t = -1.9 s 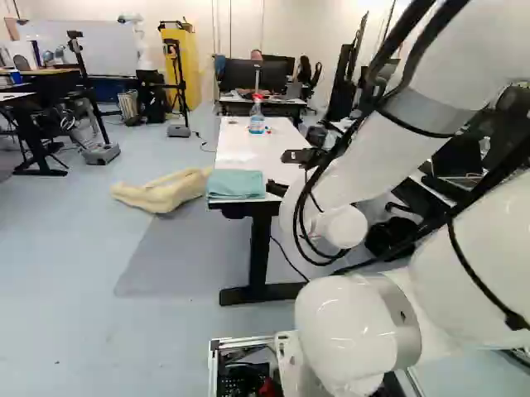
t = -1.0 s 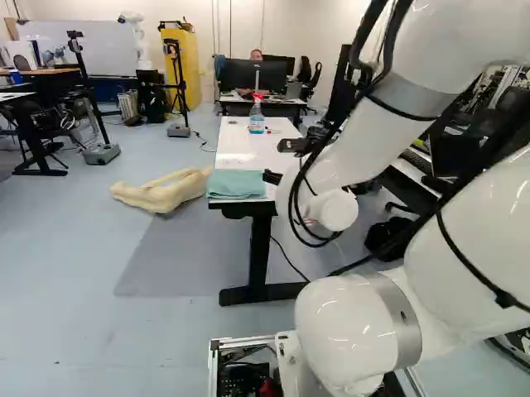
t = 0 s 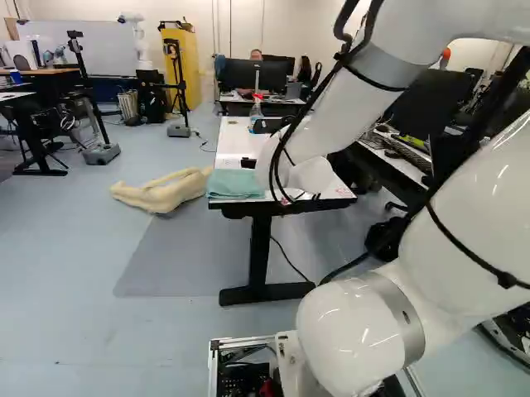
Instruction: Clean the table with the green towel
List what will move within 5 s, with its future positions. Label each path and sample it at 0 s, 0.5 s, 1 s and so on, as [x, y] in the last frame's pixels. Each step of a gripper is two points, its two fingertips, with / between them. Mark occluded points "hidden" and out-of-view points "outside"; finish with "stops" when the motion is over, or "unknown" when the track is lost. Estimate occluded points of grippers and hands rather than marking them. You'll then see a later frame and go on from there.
robot's right gripper: [246, 161]/[280, 159] [240, 167]/[273, 165] [234, 172]/[267, 171] [229, 171]/[261, 170] [220, 169]/[252, 168] [220, 171]/[251, 169] [220, 178]/[251, 176] [224, 179]/[246, 177] [235, 179]/[235, 179] [234, 175]/[235, 175] [234, 167]/[235, 167]

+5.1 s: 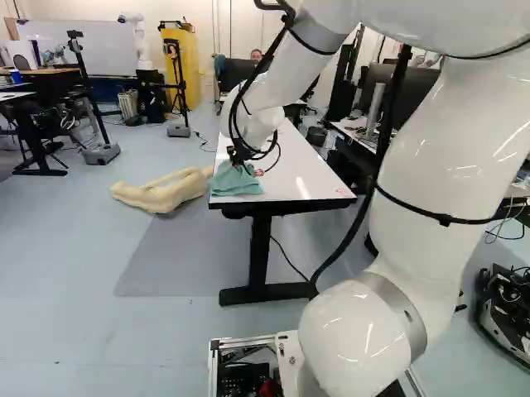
green towel: [235, 179] [235, 172] [234, 164] [231, 160] [226, 157] [226, 159] [226, 161] [226, 163] [227, 164] [231, 164] [235, 163]
robot's right gripper: [234, 165]/[235, 165] [234, 153]/[235, 153] [233, 148]/[234, 148] [229, 144]/[230, 144] [224, 140]/[225, 140] [223, 146]/[224, 146] [223, 153]/[224, 153] [224, 161]/[225, 161] [225, 163]/[225, 163] [231, 160]/[231, 160] [239, 157]/[240, 157]

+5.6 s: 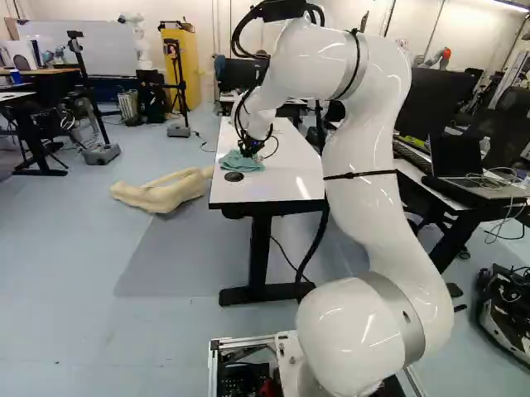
green towel: [241, 162] [235, 163] [231, 164] [230, 161] [230, 159] [236, 158] [240, 160] [237, 164] [230, 165] stops
robot's right gripper: [245, 161]/[246, 161] [238, 164]/[239, 164] [228, 163]/[229, 163] [225, 159]/[226, 159] [230, 156]/[231, 156] [240, 156]/[241, 156] [244, 159]/[244, 159] [239, 163]/[240, 163] [228, 163]/[229, 163] [225, 159]/[226, 159] [226, 156]/[227, 156]

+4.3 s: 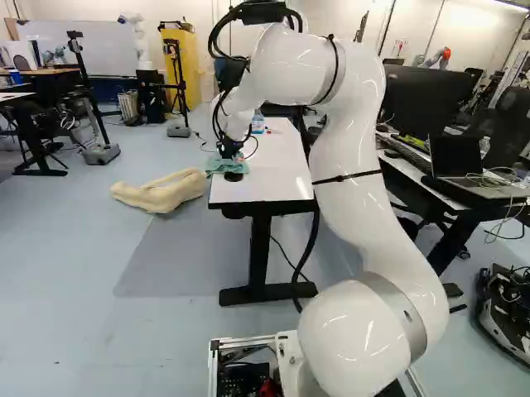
green towel: [227, 164] [227, 163] [227, 164] [228, 167] [228, 172] [228, 177] [231, 177] [241, 173] [250, 168] [260, 165] [274, 169]
robot's right gripper: [225, 161]/[226, 161] [226, 158]/[227, 158] [227, 155]/[227, 155] [226, 152]/[227, 152] [225, 153]/[226, 153] [225, 158]/[226, 158] [226, 161]/[227, 161] [232, 155]/[233, 155] [245, 147]/[247, 147] [259, 148]/[260, 148] [273, 151]/[274, 151]

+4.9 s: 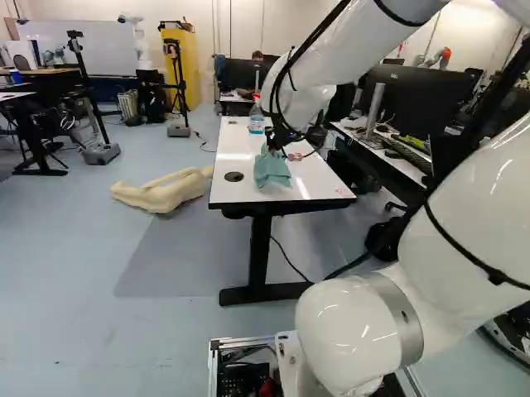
green towel: [272, 168] [285, 172] [299, 176] [312, 179] [325, 181] [339, 183] [344, 181] [344, 180] [342, 184] [341, 190] [340, 194]
robot's right gripper: [270, 150]/[271, 150] [284, 154]/[285, 154] [299, 157]/[300, 157] [313, 159]/[314, 159] [327, 160]/[329, 160] [342, 161]/[343, 162] [348, 160]/[349, 161] [347, 159]/[348, 160] [345, 164]/[346, 165] [343, 173]/[344, 173] [340, 181]/[341, 182]

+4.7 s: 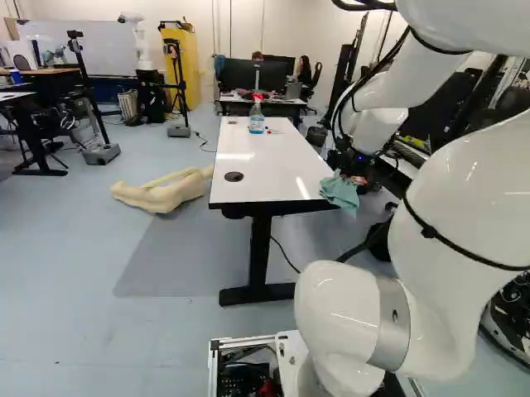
green towel: [340, 193] [340, 194] [339, 195] [339, 196] [341, 194] [346, 200] [340, 201] [333, 198] [329, 193] [331, 192] [335, 195]
robot's right gripper: [342, 176]/[343, 177] [339, 184]/[340, 185] [338, 188]/[339, 188] [338, 188]/[339, 188] [344, 187]/[345, 188] [353, 191]/[354, 191] [344, 194]/[345, 194] [331, 190]/[332, 190] [326, 183]/[327, 183] [336, 182]/[337, 182] [343, 187]/[344, 188]

